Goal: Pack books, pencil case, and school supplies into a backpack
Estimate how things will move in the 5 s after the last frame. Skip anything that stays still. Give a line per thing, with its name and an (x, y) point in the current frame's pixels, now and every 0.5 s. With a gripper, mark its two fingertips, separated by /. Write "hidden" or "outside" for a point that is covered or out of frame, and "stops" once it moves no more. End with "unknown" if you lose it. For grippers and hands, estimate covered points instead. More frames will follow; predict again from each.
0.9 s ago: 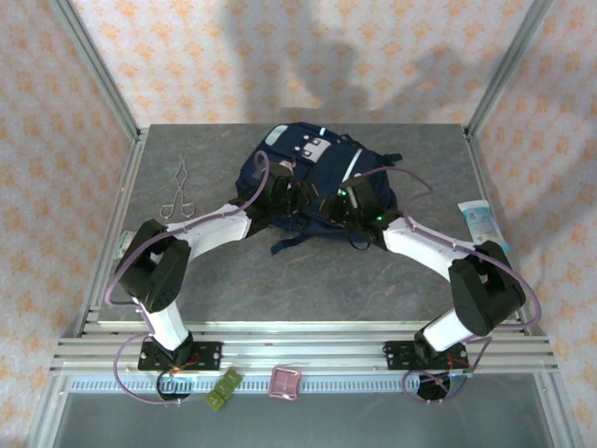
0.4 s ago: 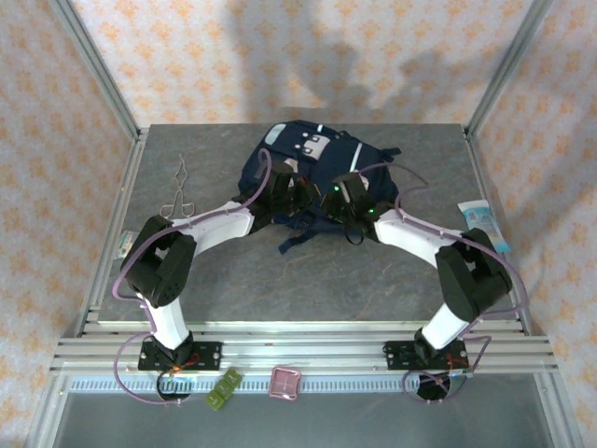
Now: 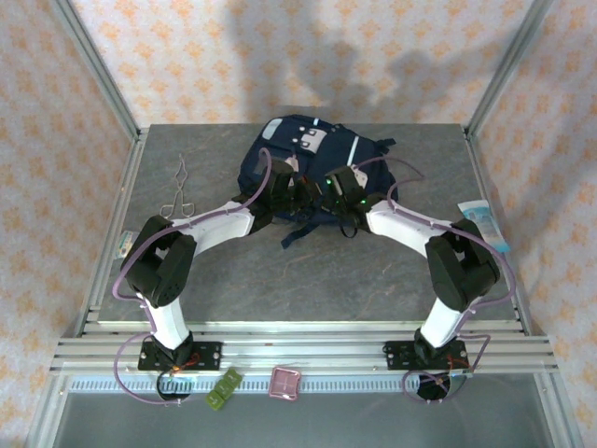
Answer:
navy blue backpack: (315, 170) (315, 170) (313, 171) (312, 172) (312, 173) (315, 180) (316, 187) (314, 189) (314, 189) (313, 189) (319, 188)
robot's left gripper: (327, 190)/(328, 190) (318, 192)/(326, 186) (314, 192)/(326, 185) (323, 191)/(323, 191) (323, 192)/(323, 192) (310, 195)/(310, 195) (280, 178)/(293, 173) (283, 216)/(296, 210) (296, 212)/(296, 212) (286, 201)/(287, 201) (271, 168)/(280, 164)
robot's right gripper: (326, 202)/(327, 202) (324, 205)/(327, 205) (322, 207)/(322, 207) (319, 211)/(319, 211) (346, 209)/(346, 209) (330, 225)/(330, 225) (292, 231)/(292, 231) (290, 233)/(290, 233) (295, 233)/(295, 233) (335, 223)/(335, 223) (304, 226)/(304, 226)

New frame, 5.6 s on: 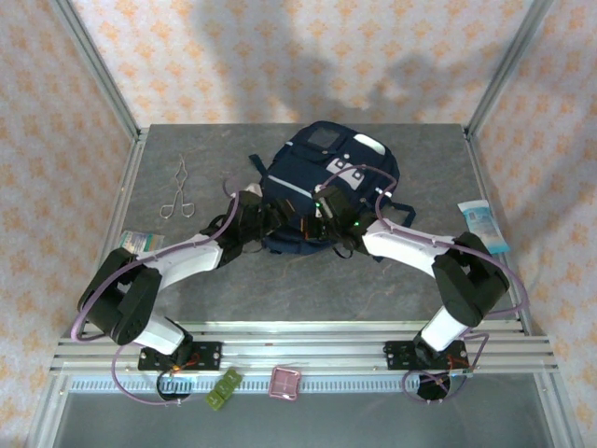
navy blue backpack: (326, 188) (326, 188) (326, 186) (324, 184) (317, 181) (310, 179) (304, 177) (297, 174) stops
robot's left gripper: (286, 214)/(298, 206) (301, 207)/(305, 205) (299, 201)/(299, 201) (298, 198)/(298, 198) (296, 197)/(296, 196) (280, 183)/(280, 182) (262, 171)/(263, 171) (232, 160)/(260, 148) (184, 166)/(220, 159) (167, 214)/(200, 205) (170, 205)/(204, 199)
robot's right gripper: (299, 228)/(299, 228) (300, 229)/(300, 229) (317, 227)/(317, 227) (338, 208)/(338, 208) (343, 204)/(351, 204) (348, 212)/(359, 214) (325, 194)/(335, 197) (326, 160)/(356, 162) (399, 162)/(433, 171) (425, 201)/(456, 215) (410, 208)/(443, 215)

